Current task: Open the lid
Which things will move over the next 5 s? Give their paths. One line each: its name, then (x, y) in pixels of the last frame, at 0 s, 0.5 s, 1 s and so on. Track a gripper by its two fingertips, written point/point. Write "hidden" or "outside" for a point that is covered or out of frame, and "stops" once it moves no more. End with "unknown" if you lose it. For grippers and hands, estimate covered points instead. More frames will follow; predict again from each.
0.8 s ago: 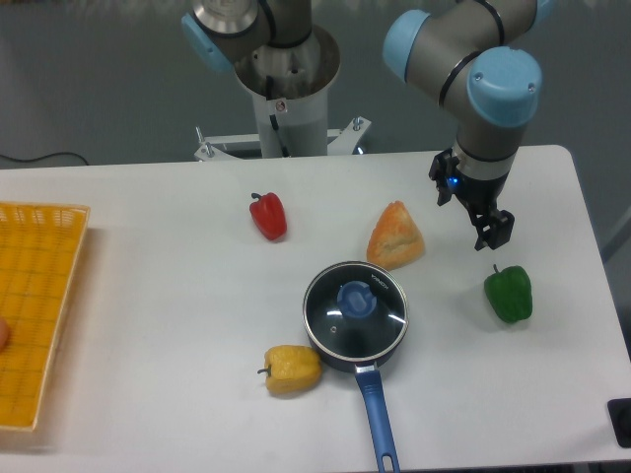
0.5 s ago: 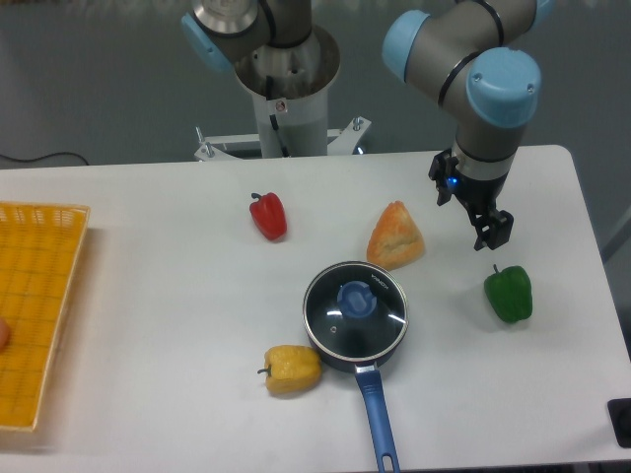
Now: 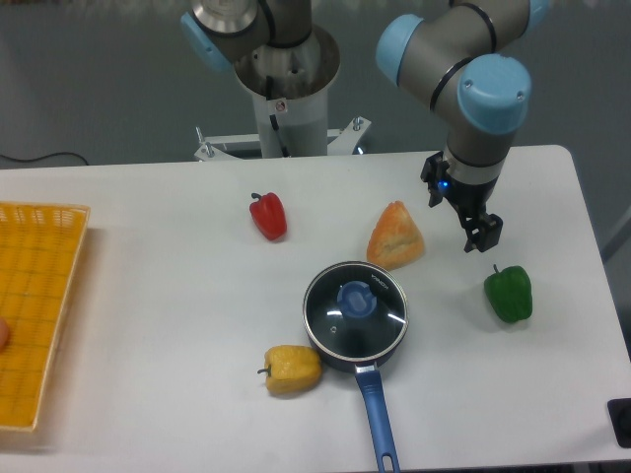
gripper: (467, 249)/(434, 207) (461, 243)/(426, 203) (434, 256)/(403, 214) (397, 289)/(375, 241) (382, 307)/(360, 258) (373, 312)/(351, 264) (374, 316)/(351, 268) (371, 321)/(349, 273) (369, 323)/(347, 275) (369, 324)/(345, 277) (367, 322)/(345, 280)

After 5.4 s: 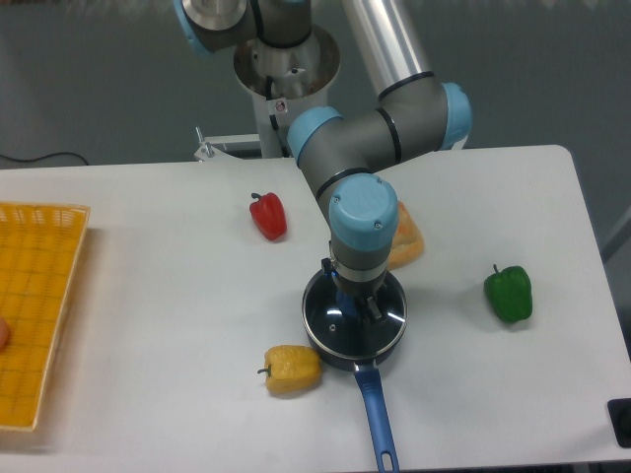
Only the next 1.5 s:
glass pot lid with blue knob: (354, 309) (355, 308) (358, 304) (364, 294)
gripper: (364, 318)/(347, 286) (365, 319)/(349, 287) (367, 312)/(351, 279) (385, 288)/(369, 255)

